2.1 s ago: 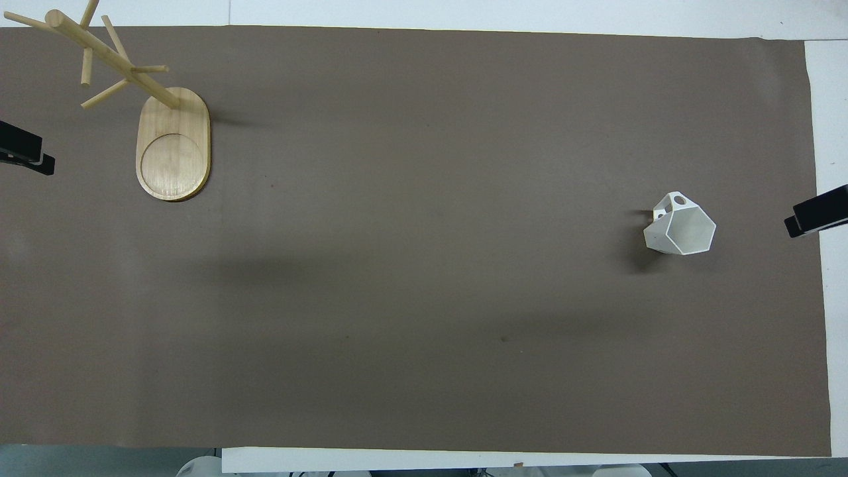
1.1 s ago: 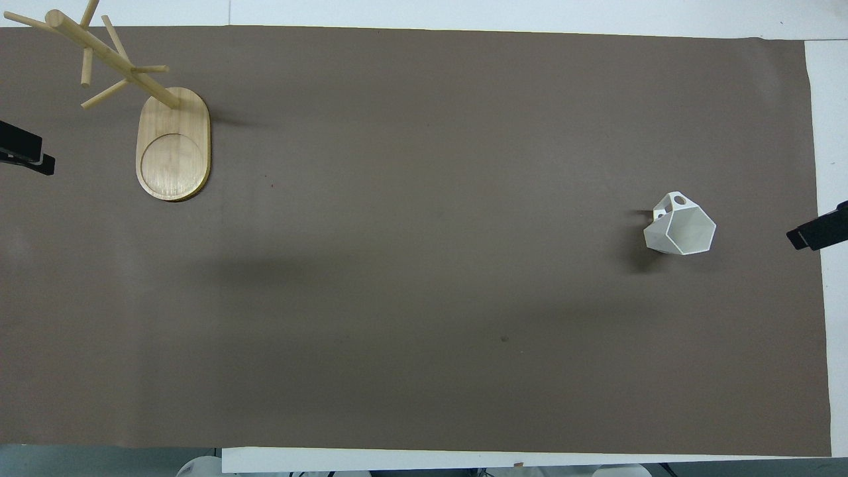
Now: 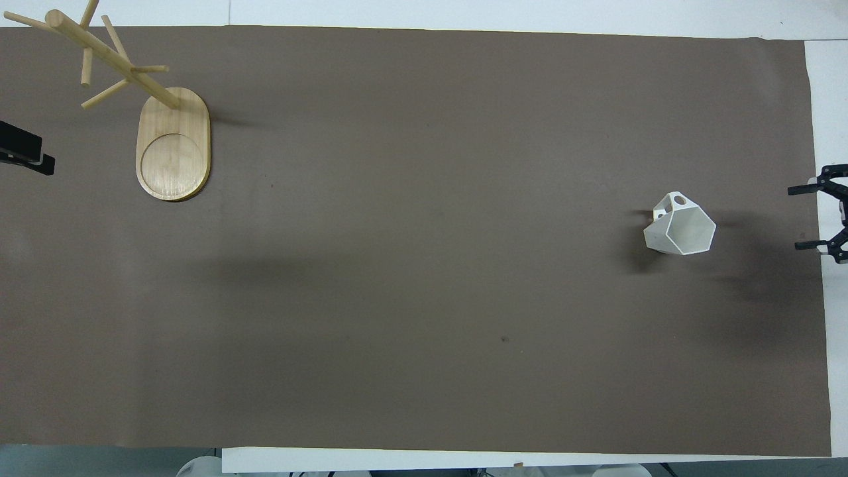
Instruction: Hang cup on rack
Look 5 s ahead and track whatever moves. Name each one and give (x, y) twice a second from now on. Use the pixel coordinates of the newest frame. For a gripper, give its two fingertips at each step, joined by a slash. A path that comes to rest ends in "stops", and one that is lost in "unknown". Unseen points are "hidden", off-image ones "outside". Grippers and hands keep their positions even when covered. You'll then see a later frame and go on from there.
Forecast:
white faceted cup: (680, 225) (680, 225) (680, 225) (678, 224) (676, 223) (676, 223) (676, 223) (673, 222) (633, 202) (542, 172) (439, 160)
robot's left gripper: (43, 166)/outside (43, 166)/outside (52, 166)/outside (40, 167)/outside (7, 156)/outside (6, 152)/outside (11, 159)/outside (9, 160)/outside (9, 161)/outside (58, 162)/outside (226, 131)/(159, 152)
robot's right gripper: (791, 192)/(798, 242) (736, 206)/(741, 253) (702, 197)/(708, 244) (685, 197)/(690, 245) (677, 200)/(683, 248) (664, 208)/(669, 255) (662, 209)/(667, 255) (651, 214)/(656, 251) (616, 197)/(622, 235) (519, 146)/(520, 187) (425, 146)/(418, 186)

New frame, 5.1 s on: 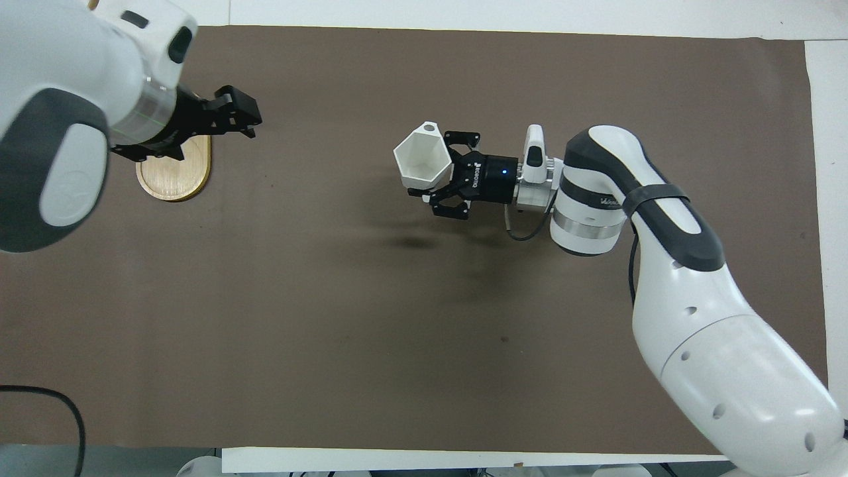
white faceted cup: (423, 158) (355, 172) (339, 179) (342, 178) (342, 177) (341, 164) (313, 134) (262, 120) (228, 121) (204, 106) (191, 89)
robot's left gripper: (248, 129)/(183, 151) (317, 140)/(259, 160) (340, 174)/(286, 192) (324, 186)/(301, 194) (317, 188)/(315, 189) (317, 181)/(314, 182) (297, 148)/(295, 150) (243, 147)/(242, 148) (210, 149)/(209, 150) (190, 132)/(189, 133) (179, 115)/(178, 117)
robot's right gripper: (410, 151)/(403, 190) (353, 162)/(340, 203) (341, 168)/(327, 209) (344, 166)/(330, 207) (343, 166)/(329, 207) (357, 155)/(338, 205) (415, 124)/(399, 175) (535, 125)/(532, 175) (616, 134)/(607, 177) (696, 147)/(664, 182) (796, 195)/(735, 207)

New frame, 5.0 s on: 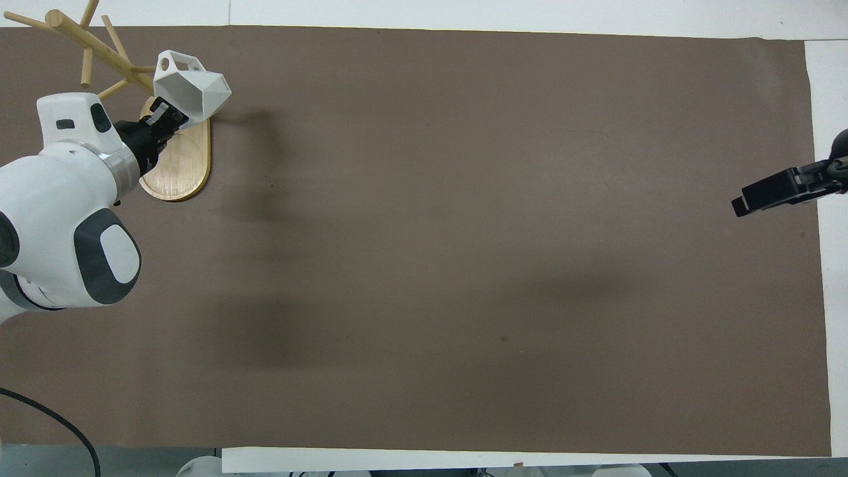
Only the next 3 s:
white faceted cup: (191, 89) (183, 90) (171, 90) (167, 87) (169, 85) (167, 91) (167, 91)
robot's left gripper: (179, 115)/(178, 117) (174, 117)/(174, 119) (162, 119)/(162, 121) (155, 118)/(153, 124) (170, 118)/(158, 153) (112, 167)/(62, 202) (45, 189)/outside
robot's right gripper: (797, 195)/(736, 207) outside/(777, 209) (847, 206)/(770, 209) outside/(771, 209) outside/(779, 209) outside/(775, 217) outside/(772, 222)

